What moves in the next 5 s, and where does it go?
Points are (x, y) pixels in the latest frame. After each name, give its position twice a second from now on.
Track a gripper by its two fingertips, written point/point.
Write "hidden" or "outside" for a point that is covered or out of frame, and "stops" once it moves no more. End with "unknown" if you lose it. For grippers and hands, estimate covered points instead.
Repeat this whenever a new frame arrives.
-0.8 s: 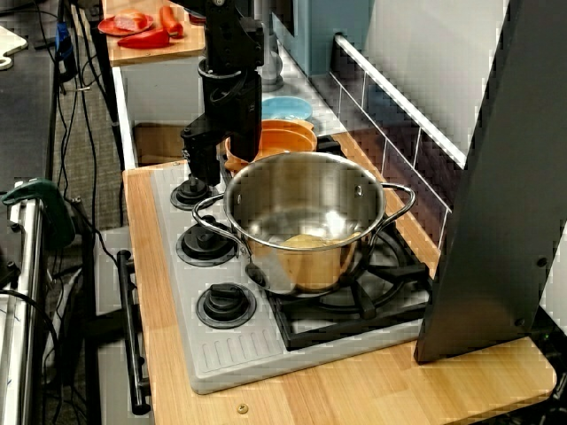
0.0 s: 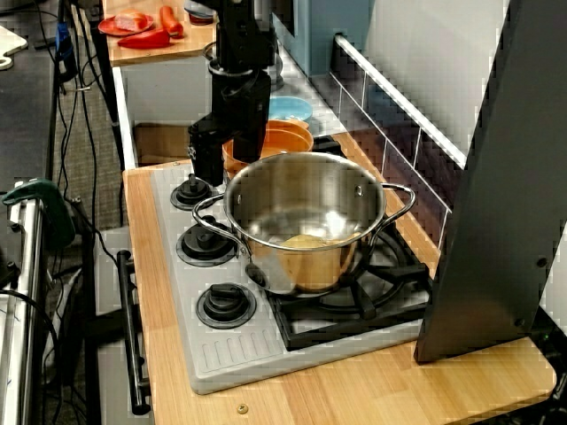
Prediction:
black robot gripper: (211, 184)/(247, 161) (214, 169)/(250, 149) (217, 154)/(253, 137) (209, 143)/(244, 127) (203, 129)/(239, 113) (194, 104)/(230, 88) (211, 111)/(249, 94) (228, 118)/(267, 101) (233, 115)/(272, 99) (242, 119)/(281, 104) (251, 123)/(289, 109)

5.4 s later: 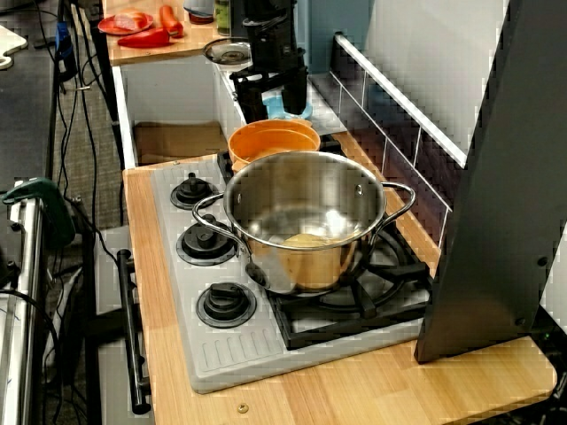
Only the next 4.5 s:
light blue bowl: (283, 113) (283, 113) (283, 113) (283, 113) (283, 113) (263, 118) (244, 122) hidden hidden hidden
black robot gripper: (258, 127)/(296, 113) (263, 129)/(300, 117) (265, 131)/(302, 120) (270, 135)/(308, 124) (276, 140)/(314, 129) (284, 139)/(311, 130) (285, 138)/(307, 130) (282, 123)/(304, 115) (279, 99)/(300, 92) (276, 80)/(298, 73)

